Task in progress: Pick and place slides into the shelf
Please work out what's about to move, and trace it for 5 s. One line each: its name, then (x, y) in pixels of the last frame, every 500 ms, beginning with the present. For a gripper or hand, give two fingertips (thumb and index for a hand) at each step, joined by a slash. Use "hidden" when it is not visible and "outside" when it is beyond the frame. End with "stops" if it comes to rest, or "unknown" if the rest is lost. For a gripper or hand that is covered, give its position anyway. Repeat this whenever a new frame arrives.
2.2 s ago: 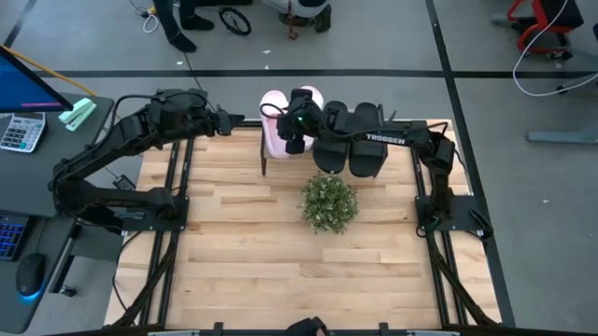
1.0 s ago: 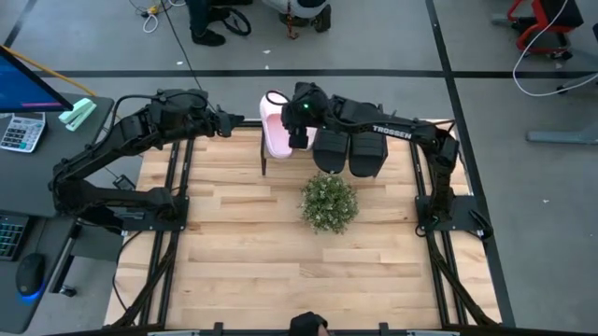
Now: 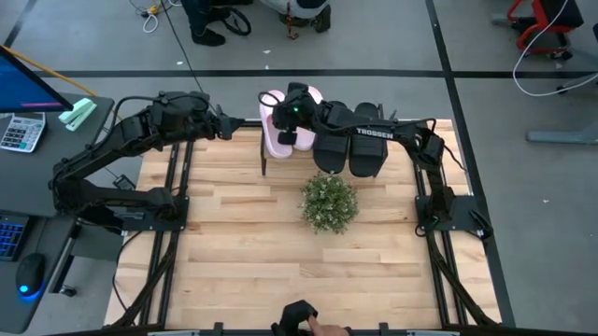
pink slide sandal: (277, 124) (277, 123) (277, 119) (284, 117) (286, 112) (287, 106) (288, 102) (289, 106) (290, 110) (288, 113) (285, 116)
human hand: (303, 329)/(311, 316) (301, 328)/(311, 323) (306, 326)/(314, 321) (310, 327)/(318, 322) (313, 324)/(320, 316) (314, 319)/(322, 308) (316, 316)/(323, 303) (317, 320)/(324, 307) (318, 323)/(323, 312) (315, 325)/(320, 315) (313, 326)/(318, 317)
robot's right gripper: (276, 114)/(278, 103) (278, 107)/(278, 105) (280, 100)/(280, 99) (288, 99)/(288, 98) (282, 97)/(283, 97) (293, 82)/(293, 81) (292, 86)/(292, 85) (290, 101)/(291, 100) (292, 106)/(292, 106) (287, 115)/(287, 115) (287, 114)/(288, 113)

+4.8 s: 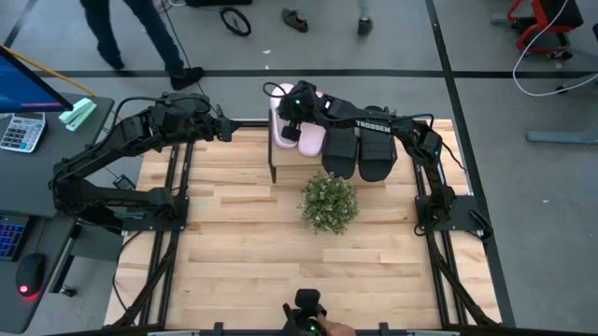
human hand: (315, 325)/(320, 315) (311, 327)/(317, 318) (312, 329)/(317, 320) (313, 330)/(317, 321) (316, 329)/(320, 319) (315, 329)/(320, 320) (312, 330)/(318, 322) (313, 332)/(318, 324) (313, 333)/(319, 325) (316, 333)/(321, 324) (312, 334)/(318, 328)

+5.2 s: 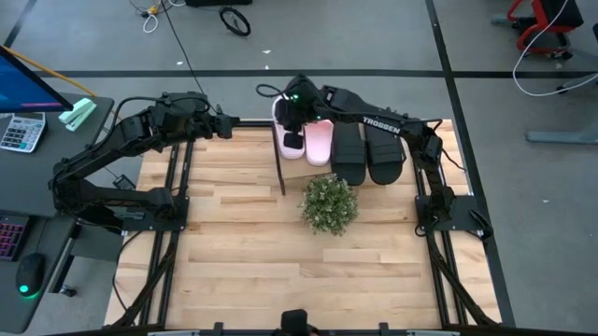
robot's left gripper: (231, 118)/(239, 119) (231, 118)/(239, 118) (230, 118)/(239, 119) (230, 118)/(239, 119) (230, 119)/(239, 121) (229, 139)/(236, 142) (240, 159)/(244, 164) (242, 167)/(245, 172) stops
robot's right gripper: (279, 124)/(279, 117) (280, 125)/(280, 125) (281, 133)/(281, 133) (285, 137)/(286, 136) (292, 153)/(292, 148) (296, 152)/(296, 147) (292, 155)/(291, 147) (294, 161)/(293, 152) (294, 159)/(294, 158) (295, 165)/(295, 165) (293, 165)/(293, 164)

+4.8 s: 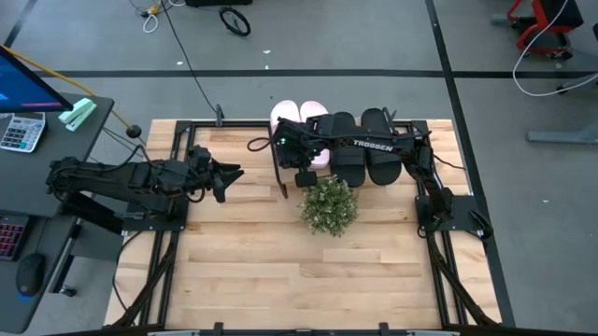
robot's left gripper: (241, 167)/(244, 171) (241, 166)/(244, 171) (240, 164)/(244, 168) (241, 154)/(242, 155) (249, 154)/(249, 154) (243, 165)/(243, 165) (230, 170)/(230, 170) (232, 183)/(232, 183) (235, 187)/(235, 188) stops
robot's right gripper: (293, 164)/(293, 164) (297, 172)/(296, 166) (301, 160)/(300, 151) (334, 140)/(334, 140) (382, 157)/(382, 157) (403, 175)/(403, 175) (400, 188)/(400, 188) (407, 188)/(407, 188) (406, 198)/(406, 198) (397, 200)/(397, 200) (375, 211)/(375, 211)

